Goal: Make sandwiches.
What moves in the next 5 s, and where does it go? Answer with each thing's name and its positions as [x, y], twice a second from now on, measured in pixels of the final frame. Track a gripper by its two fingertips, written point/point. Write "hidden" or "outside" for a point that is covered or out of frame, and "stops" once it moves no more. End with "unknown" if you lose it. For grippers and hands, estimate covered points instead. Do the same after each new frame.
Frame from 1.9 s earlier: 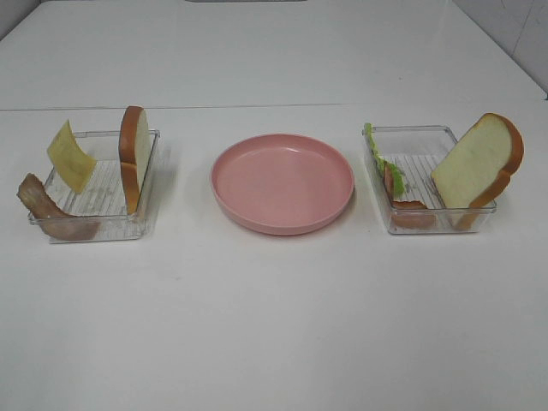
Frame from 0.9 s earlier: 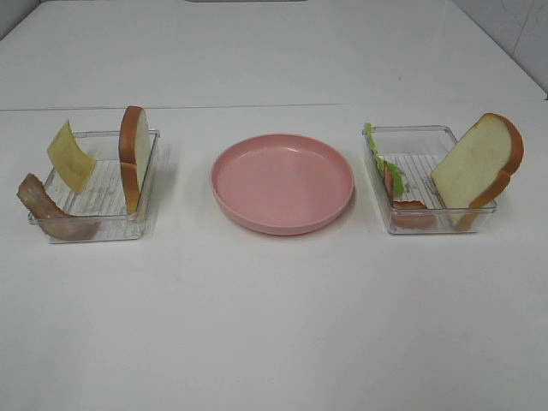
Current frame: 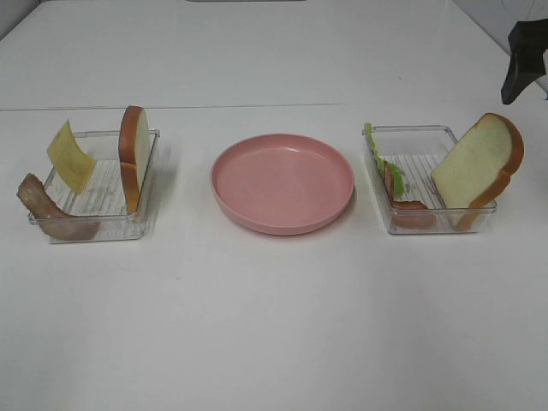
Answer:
white bread slice: [478, 170] [478, 170] [476, 170] [476, 169] [485, 135] [405, 59] [295, 111] [265, 153] [267, 169] [277, 175] [284, 185]
right gripper: [505, 104]/[546, 111] [471, 131]/[538, 142] [469, 146]/[519, 148] [475, 151]/[506, 145] [486, 114]/[515, 108] [410, 33]/[436, 29] [301, 90]/[323, 86] [271, 134]/[292, 131] [267, 148]/[299, 152] [268, 138]/[322, 151] [292, 109]/[345, 120]

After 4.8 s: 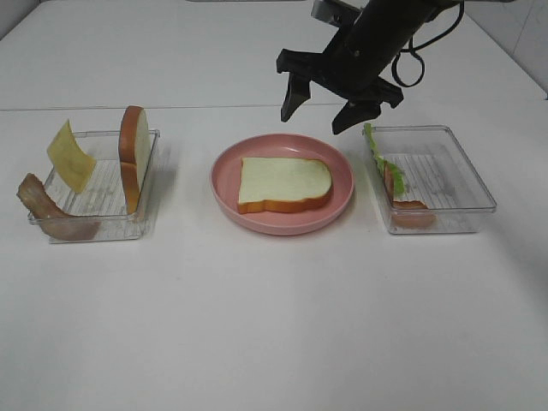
green lettuce leaf: [384, 164] [384, 164] [384, 164] [385, 164] [387, 163] [378, 140] [327, 113] [260, 135] [252, 162] [272, 173] [277, 178]
right gripper: [284, 121]/[335, 134] [314, 107]/[369, 111] [340, 132]/[393, 127] [355, 152]/[389, 147] [372, 149]/[381, 146] [372, 124]/[380, 121] [330, 97]/[338, 94] [265, 119]/[274, 118] [260, 146]/[270, 145] [287, 163]/[296, 160] [305, 154]/[335, 150]

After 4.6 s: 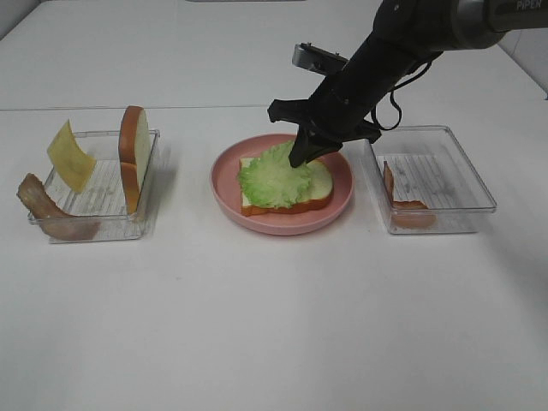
reddish bacon strip: [403, 203] [403, 203] [403, 203] [403, 203] [403, 203] [404, 203] [404, 203] [405, 203] [373, 172] [297, 114] [250, 136]
right gripper: [293, 166]/[301, 163] [309, 151]/[343, 146] [324, 135]/[385, 130] [340, 145]/[412, 138] [352, 177]/[424, 170] [360, 190]/[421, 185] [371, 188]/[412, 183] [381, 185]/[402, 180] [364, 153]/[372, 149] [302, 95]/[310, 93] [253, 115]/[261, 114]

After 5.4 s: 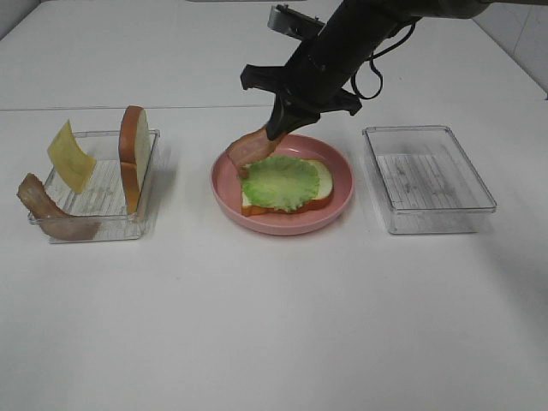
reddish bacon strip: [258, 146] [275, 156] [285, 158] [294, 165] [299, 170] stops
right gripper: [270, 139]/[277, 136] [300, 146]/[307, 143] [308, 148]/[314, 145] [300, 147]/[329, 145] [301, 126]/[366, 125] [346, 85]/[418, 81] [429, 97]/[514, 95] outside outside outside outside

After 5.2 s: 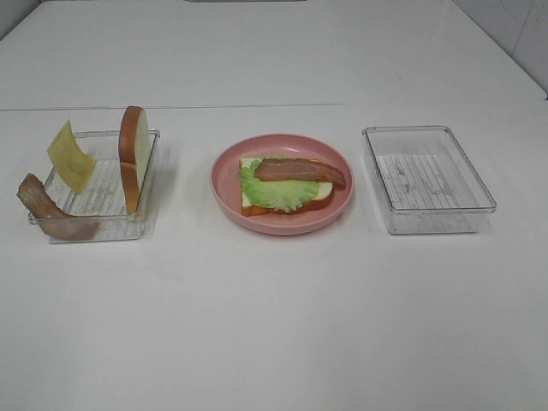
left gripper: outside outside outside outside outside [17, 176]/[0, 178] [56, 198]/[0, 199] [56, 199]/[2, 199] [54, 195]/[6, 196] [46, 197]/[18, 198] [35, 201]/[26, 201]

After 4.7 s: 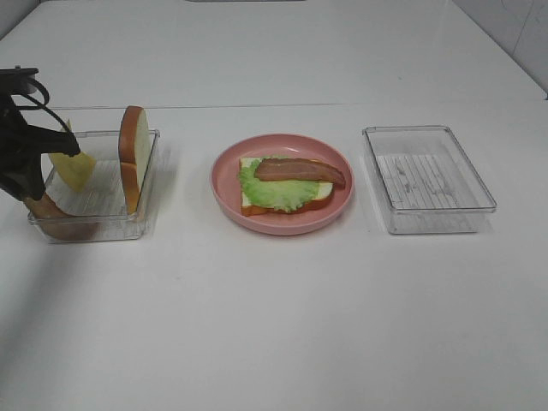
brown bacon strip: [52, 213] [50, 208] [38, 165] [46, 60] [193, 2] [297, 82] [331, 122] [312, 164] [298, 165] [290, 168] [285, 174]
left gripper: [38, 199]/[26, 200] [32, 196]/[24, 196] [17, 148]/[10, 148] [3, 48]/[0, 50] outside [291, 62]/[284, 64] [330, 106]/[323, 109] [318, 144]/[311, 146] [284, 148]/[277, 149] [272, 155]/[258, 154] [286, 158]/[240, 152]

